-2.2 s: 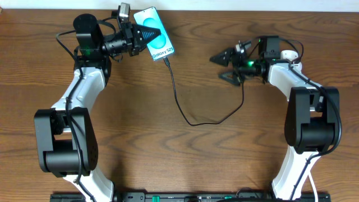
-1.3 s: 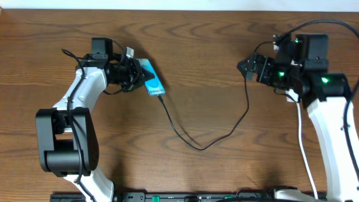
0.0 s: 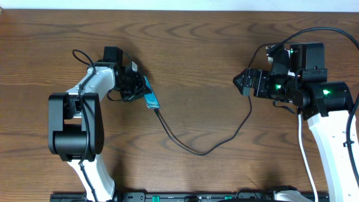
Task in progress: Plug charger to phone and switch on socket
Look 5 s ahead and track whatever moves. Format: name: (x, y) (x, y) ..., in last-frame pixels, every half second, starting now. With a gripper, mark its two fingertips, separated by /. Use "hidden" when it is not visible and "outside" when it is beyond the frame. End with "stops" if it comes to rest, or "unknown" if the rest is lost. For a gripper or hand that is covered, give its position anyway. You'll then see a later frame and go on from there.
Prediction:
robot's left gripper: (149, 92)/(150, 92) (148, 94)/(152, 91) (146, 96)/(152, 92) (146, 97)/(152, 92) (125, 82)/(142, 73) (106, 78)/(131, 69) (105, 81)/(130, 72) (100, 88)/(126, 78) stops
robot's right gripper: (235, 80)/(260, 84) (235, 80)/(260, 84) (235, 80)/(260, 84) (235, 80)/(261, 85) (241, 84)/(268, 88) (275, 80)/(305, 90) (331, 41)/(357, 60) (316, 43)/(330, 60) (314, 51)/(328, 65) (304, 52)/(318, 62) (300, 55)/(315, 64)

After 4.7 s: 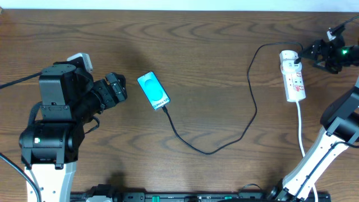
robot's right gripper: (300, 54)/(314, 64) (297, 56)/(312, 66) (294, 57)/(310, 66) (294, 58)/(309, 69) (284, 59)/(300, 70) (283, 62)/(299, 72) stops

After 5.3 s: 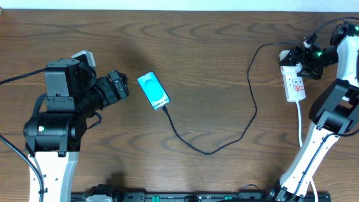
robot's left gripper: (99, 88)/(125, 78) (99, 88)/(126, 78) (99, 88)/(126, 78) (99, 88)/(126, 78) (100, 88)/(126, 78) (100, 88)/(126, 78) (100, 88)/(126, 78) (100, 88)/(126, 78) (100, 95)/(126, 85) (89, 112)/(116, 102) (86, 108)/(109, 103)
robot's right gripper: (280, 64)/(297, 75) (280, 64)/(297, 75) (288, 58)/(304, 70) (323, 43)/(342, 57) (317, 18)/(352, 23) (292, 21)/(332, 22) (294, 20)/(335, 22) stops

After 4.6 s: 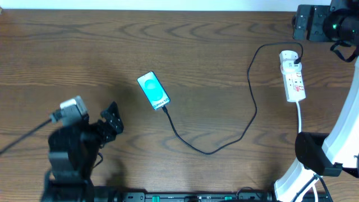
robot's left gripper: (89, 113)/(115, 103) (83, 110)/(106, 104) (87, 120)/(109, 111) (94, 134)/(114, 123) (93, 134)/(115, 123) (94, 132)/(119, 126) stops
robot's right gripper: (294, 21)/(335, 22) (294, 21)/(335, 22) (294, 21)/(335, 22) (294, 21)/(335, 22) (294, 21)/(335, 22) (294, 21)/(335, 22) (294, 21)/(335, 22) (294, 21)/(335, 22) (295, 19)/(336, 21) (271, 13)/(308, 11) (258, 38)/(296, 31)

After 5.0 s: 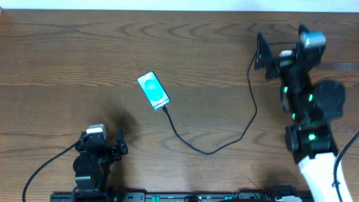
robot's right gripper: (258, 38)/(296, 31) (254, 92)/(288, 86) (248, 113)/(278, 108) (245, 121)/(273, 117) stops

